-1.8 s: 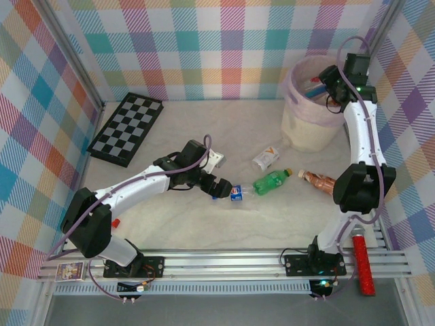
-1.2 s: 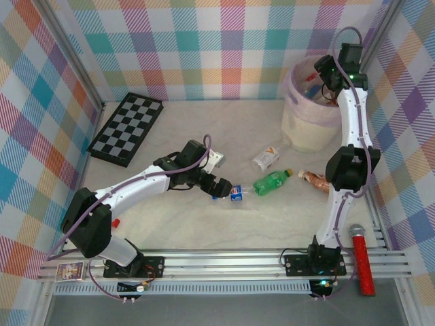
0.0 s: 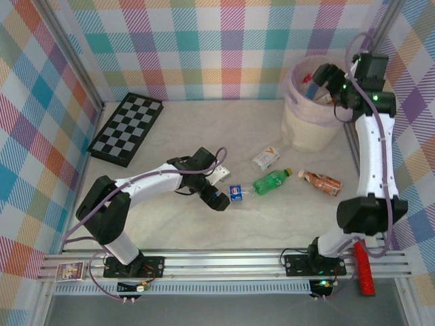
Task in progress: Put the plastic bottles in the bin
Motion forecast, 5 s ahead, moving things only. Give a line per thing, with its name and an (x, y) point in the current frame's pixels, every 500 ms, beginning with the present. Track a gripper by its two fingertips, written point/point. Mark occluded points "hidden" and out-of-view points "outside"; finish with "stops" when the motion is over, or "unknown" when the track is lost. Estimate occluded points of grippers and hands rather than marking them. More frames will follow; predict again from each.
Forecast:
clear Pepsi bottle with blue label: (235, 193) (235, 193) (235, 193) (228, 184) (228, 160) (228, 157) (263, 127) (308, 91) (342, 79) (342, 83) (332, 95)
robot's left gripper: (215, 188)/(230, 202) (222, 188)/(236, 203) (228, 191)/(236, 201) (225, 190)/(233, 198) (219, 168)/(227, 169) (223, 165)/(229, 164) (221, 164)/(232, 162) (217, 160)/(228, 161) stops
robot's right gripper: (322, 75)/(340, 90) (308, 119)/(325, 133) (302, 134)/(318, 149) (293, 139)/(305, 154) (244, 147)/(258, 157) (226, 147)/(235, 154) (227, 142)/(234, 147) (285, 82)/(292, 88) (350, 63)/(357, 71) (355, 73)/(362, 85) (335, 75)/(345, 89)

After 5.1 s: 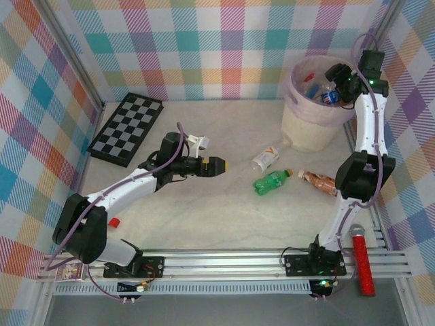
brown bottle with cream cap: (321, 183) (321, 183) (321, 183) (321, 183) (321, 183) (321, 183) (321, 183) (320, 183) (320, 182) (323, 170) (325, 143)
robot's left gripper: (217, 163)/(230, 164) (217, 165)/(230, 165) (217, 165)/(231, 165) (218, 166)/(232, 167) (214, 162)/(230, 163) (213, 161)/(229, 160) (203, 162)/(222, 160) (200, 163)/(219, 161) (200, 163)/(219, 161) (201, 165)/(220, 162) (204, 159)/(222, 156)
robot's right gripper: (333, 75)/(344, 89) (336, 71)/(348, 83) (319, 80)/(329, 88) (325, 64)/(345, 78) (332, 93)/(352, 113) (323, 151)/(337, 175) (330, 172)/(332, 197) (332, 177)/(330, 199) (333, 181)/(331, 194) (337, 169)/(337, 183) (340, 140)/(339, 154)

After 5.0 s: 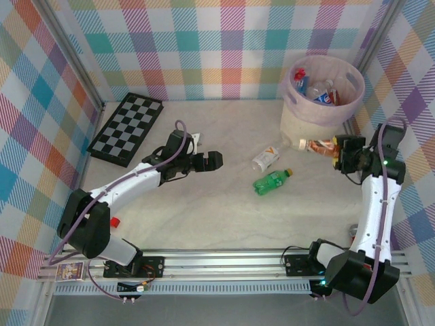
brown bottle with cream cap: (324, 147) (343, 93) (332, 73) (330, 75) (330, 81) (332, 92) stops
robot's left gripper: (203, 159)/(222, 156) (205, 160)/(223, 156) (203, 158)/(222, 155) (200, 159)/(219, 156) (200, 159)/(218, 156) (200, 159)/(218, 156) (201, 161)/(220, 157) (199, 161)/(218, 157) (199, 164)/(218, 159) (195, 164)/(215, 160) (194, 164)/(214, 160)
robot's right gripper: (340, 142)/(339, 156) (363, 86)/(359, 100) (350, 66)/(346, 79) (342, 67)/(339, 84) (344, 63)/(341, 88) (342, 51)/(339, 75) (328, 61)/(331, 87) (286, 117)/(298, 138) (276, 143)/(288, 161) (271, 143)/(284, 160) (270, 146)/(281, 160)

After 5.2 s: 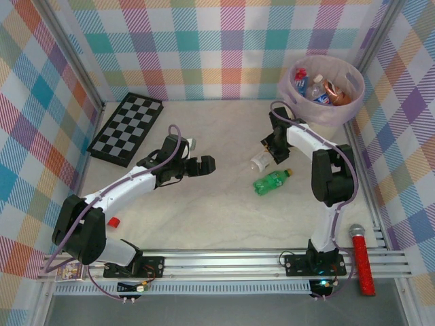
clear bottle with white label: (266, 157) (264, 136) (264, 101) (315, 87) (329, 88) (331, 90) (332, 90) (333, 92) stops
robot's left gripper: (194, 164)/(214, 160) (194, 164)/(214, 160) (195, 164)/(214, 160) (194, 164)/(214, 160) (192, 158)/(212, 153) (191, 156)/(211, 151) (192, 158)/(212, 153) (194, 159)/(213, 154) (194, 162)/(213, 157) (195, 162)/(215, 158) (191, 160)/(211, 155)
robot's right gripper: (270, 147)/(278, 158) (256, 134)/(266, 144) (267, 93)/(278, 102) (327, 71)/(339, 79) (333, 78)/(346, 82) (330, 82)/(347, 85) (330, 76)/(358, 81) (337, 76)/(356, 80) (337, 87)/(352, 92) (334, 83)/(354, 91) (310, 89)/(336, 95)

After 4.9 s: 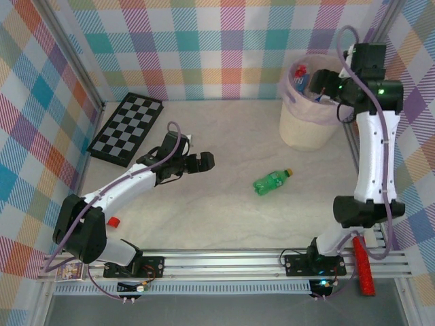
green bottle with yellow cap: (272, 181) (272, 181) (272, 182) (273, 183) (275, 181) (287, 124) (310, 70) (322, 66) (325, 70) (330, 73) (331, 74)
robot's left gripper: (192, 161)/(213, 156) (185, 160)/(206, 155) (186, 162)/(206, 157) (185, 164)/(205, 158) (186, 164)/(206, 159) (187, 158)/(207, 153) (186, 157)/(206, 150) (183, 158)/(203, 152) (182, 159)/(202, 152) (182, 159)/(203, 153) (178, 159)/(200, 154)
robot's right gripper: (320, 83)/(346, 91) (268, 150)/(293, 157) (265, 175)/(282, 190) (266, 177)/(278, 190) (270, 179)/(279, 189) (276, 117)/(285, 126) (309, 68)/(313, 80) (324, 57)/(325, 71) (333, 44)/(332, 66) (329, 43)/(330, 55) (325, 51)/(329, 64)

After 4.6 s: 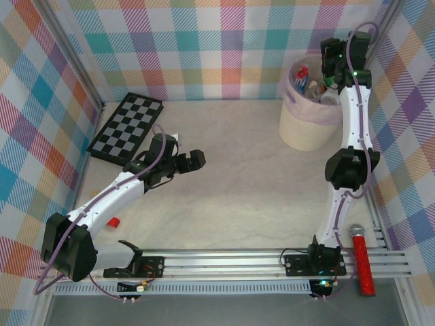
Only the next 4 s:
robot's left gripper: (182, 160)/(203, 153) (177, 158)/(199, 153) (148, 148)/(173, 143) (126, 168)/(150, 161) (137, 163)/(160, 158) (134, 158)/(157, 154) stops
robot's right gripper: (329, 44)/(329, 56) (324, 51)/(330, 64) (266, 91)/(289, 93) (272, 175)/(296, 173) (287, 169)/(311, 170) (286, 157)/(309, 158) (292, 154)/(315, 156) (295, 157)/(318, 159) (295, 157)/(318, 159)

